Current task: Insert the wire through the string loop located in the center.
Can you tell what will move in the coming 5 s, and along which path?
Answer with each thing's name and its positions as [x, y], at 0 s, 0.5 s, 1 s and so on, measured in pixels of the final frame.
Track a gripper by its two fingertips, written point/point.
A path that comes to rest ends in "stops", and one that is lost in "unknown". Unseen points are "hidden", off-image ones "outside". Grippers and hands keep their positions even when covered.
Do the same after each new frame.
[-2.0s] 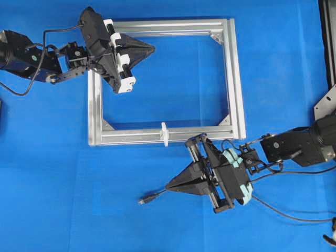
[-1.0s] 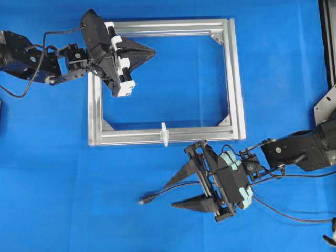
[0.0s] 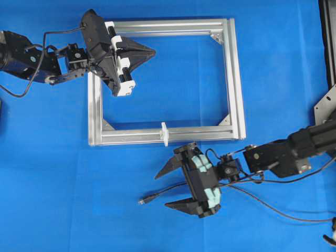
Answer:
black wire with USB plug: [236, 190] [236, 189] [235, 189] [236, 188] [237, 187] [238, 187] [238, 187] [238, 187] [240, 186] [252, 180] [262, 175]
robot's right gripper: [166, 211]/[155, 176] [165, 207]/[156, 176] [161, 190]/[161, 189] [162, 190]/[161, 189] [165, 192]/[164, 191] [167, 191]/[167, 190] [167, 191]/[167, 190] [167, 191]/[167, 190] [167, 191]/[167, 190] [184, 185]/[184, 185] [206, 178]/[206, 177]

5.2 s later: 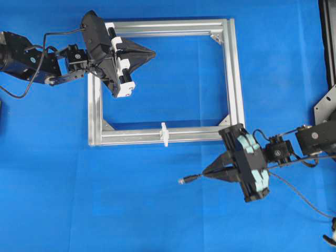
black wire with USB plug: [263, 173] [260, 157] [257, 143] [257, 143] [257, 143] [256, 144] [251, 144] [246, 145] [242, 147] [239, 148] [239, 148]
robot's left gripper: [151, 57]/[152, 59] [152, 57]/[152, 59] [152, 58]/[153, 60] [152, 58]/[153, 60] [152, 58]/[153, 60] [152, 58]/[153, 60] [152, 58]/[153, 60] [152, 59]/[153, 61] [152, 59]/[153, 61] [152, 59]/[153, 61] [151, 98]/[151, 101]
robot's right gripper: [205, 176]/[205, 175] [197, 141]/[197, 140] [196, 131]/[196, 130] [196, 131]/[196, 130] [196, 131]/[196, 130] [196, 131]/[196, 130] [196, 131]/[196, 130] [187, 132]/[187, 131] [168, 133]/[168, 132] stops

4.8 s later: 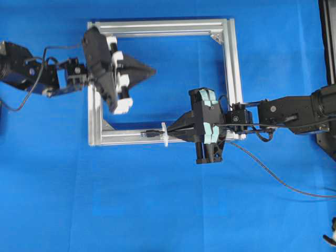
robot's left gripper: [152, 73]/[152, 75] [149, 129]/[149, 132] [149, 133]/[149, 135] [151, 125]/[150, 139] [152, 117]/[150, 152] [152, 124]/[149, 158] [152, 124]/[150, 158] [152, 125]/[150, 157] [152, 125]/[150, 157] [150, 137]/[150, 143] [151, 137]/[150, 143]

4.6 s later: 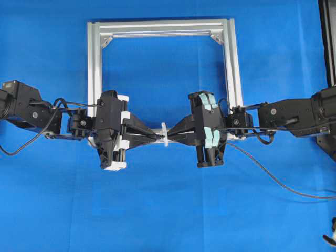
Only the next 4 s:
black wire with USB plug: [239, 150] [238, 150] [236, 150] [235, 150] [221, 162] [209, 164] [199, 164] stops
robot's left gripper: [151, 137]/[150, 143] [151, 137]/[150, 143] [152, 137]/[151, 143] [149, 137]/[148, 143] [115, 133]/[114, 139] [80, 131]/[79, 136] [76, 130]/[75, 135] [75, 117]/[70, 146] [76, 114]/[71, 148]
robot's right gripper: [167, 136]/[167, 135] [167, 136]/[167, 135] [169, 153]/[168, 117] stops

